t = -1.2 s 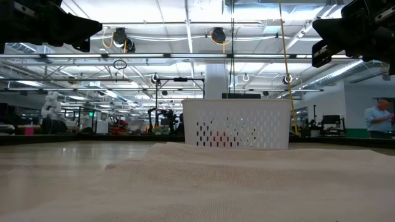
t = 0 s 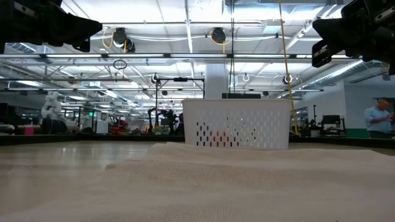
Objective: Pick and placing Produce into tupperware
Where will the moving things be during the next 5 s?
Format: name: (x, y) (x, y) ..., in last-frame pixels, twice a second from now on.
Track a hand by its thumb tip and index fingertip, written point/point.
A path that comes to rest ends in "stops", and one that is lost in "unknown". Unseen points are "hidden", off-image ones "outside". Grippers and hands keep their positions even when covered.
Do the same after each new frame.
black smartphone: (392, 115) (391, 115) (390, 115) (375, 116) (359, 117) (345, 117) (336, 116) (332, 114) (335, 113) (335, 111) (332, 108)
hand on the left: (390, 115)/(393, 115) (389, 114)/(391, 115) (388, 114)/(390, 115) (372, 115)/(375, 117) (357, 116)/(359, 118) (343, 117)/(345, 118) (334, 115)/(336, 118) (331, 114)/(332, 116) (332, 112)/(335, 115) (332, 110)/(335, 113) (329, 107)/(332, 110)
hand on the right: outside outside (392, 115)/(390, 117) (377, 116)/(374, 118) (362, 116)/(359, 119) (348, 117)/(345, 119) (339, 115)/(335, 118) (335, 114)/(332, 116) (338, 112)/(334, 115) (338, 109)/(334, 112) (336, 106)/(331, 110)

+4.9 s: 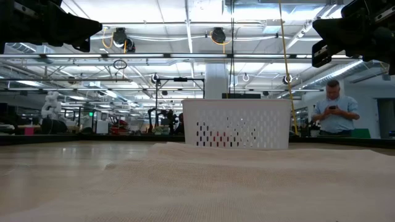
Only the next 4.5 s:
black smartphone: (332, 109) (332, 104) (322, 104) (307, 103) (293, 102) (278, 99) (259, 97) (237, 97) (222, 97) (204, 96)
hand on the left: (329, 108)/(332, 111) (329, 104)/(331, 107) (320, 105)/(322, 108) (305, 104)/(306, 107) (294, 104)/(294, 107) outside outside outside outside outside
hand on the right: (336, 107)/(331, 110) (336, 102)/(331, 107) (327, 103)/(320, 107) (312, 102)/(306, 106) (297, 100)/(292, 105) (282, 98)/(277, 102) (263, 96)/(259, 100) (244, 95)/(239, 99) outside (206, 93)/(203, 97)

